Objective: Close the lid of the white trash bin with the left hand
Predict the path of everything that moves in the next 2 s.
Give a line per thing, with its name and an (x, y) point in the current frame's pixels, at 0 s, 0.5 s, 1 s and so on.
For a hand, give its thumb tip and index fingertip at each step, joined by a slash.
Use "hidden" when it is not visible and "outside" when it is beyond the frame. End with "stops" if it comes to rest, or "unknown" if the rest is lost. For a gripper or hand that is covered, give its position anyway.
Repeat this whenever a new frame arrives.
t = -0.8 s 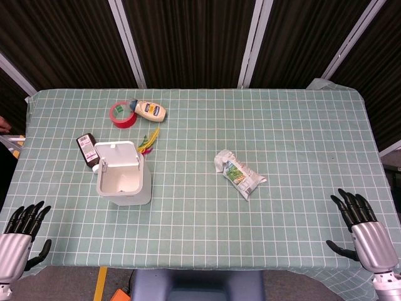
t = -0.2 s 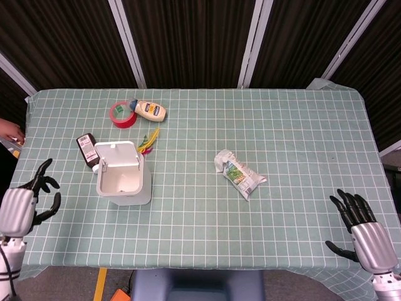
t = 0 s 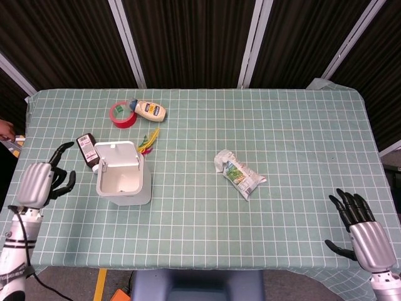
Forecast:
white trash bin lid: (117, 154) (117, 154) (119, 156) (120, 170) (120, 173)
left robot hand: (73, 171)/(73, 143) (104, 156)/(108, 135) (107, 172)/(115, 153) (106, 197)/(116, 180) (105, 200)/(116, 174)

